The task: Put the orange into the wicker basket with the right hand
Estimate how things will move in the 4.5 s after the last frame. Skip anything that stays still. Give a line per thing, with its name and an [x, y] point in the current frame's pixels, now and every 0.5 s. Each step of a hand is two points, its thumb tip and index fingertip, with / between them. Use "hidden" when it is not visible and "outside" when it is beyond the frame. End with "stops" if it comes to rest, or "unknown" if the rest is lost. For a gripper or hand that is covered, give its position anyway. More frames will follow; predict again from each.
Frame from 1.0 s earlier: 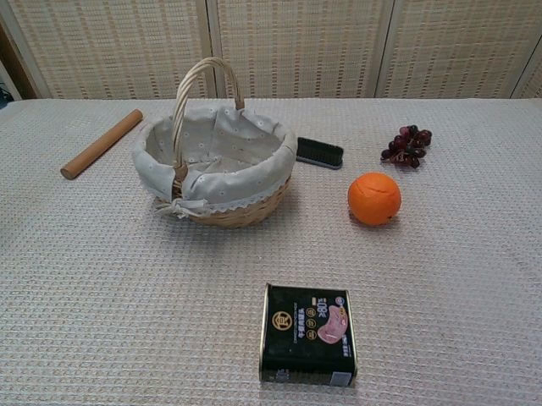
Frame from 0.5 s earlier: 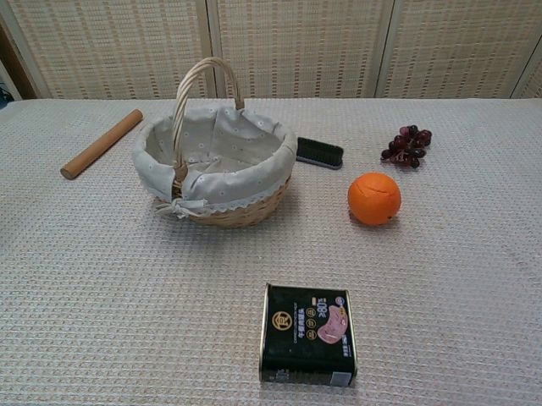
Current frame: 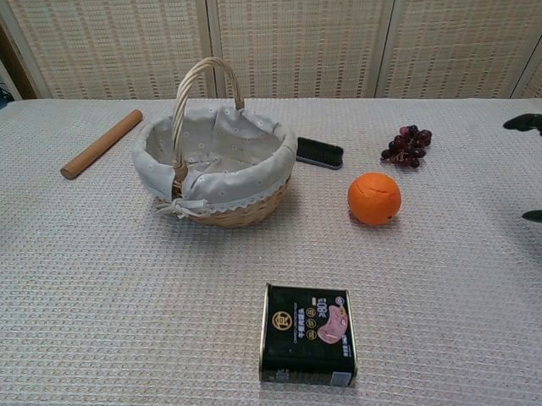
orange: [374, 199] [374, 199] [371, 196] [357, 180] [326, 101] [276, 116] [252, 139] [239, 176] [226, 185] [232, 188]
right hand: [523, 216]/[504, 126] [386, 224]/[379, 148] [365, 225]/[362, 156] [340, 205]/[341, 152] [304, 132]/[303, 79] [257, 149]/[262, 94] [238, 153]/[243, 87] [254, 151]/[252, 61] [359, 160]/[347, 62] [540, 207]/[534, 113]

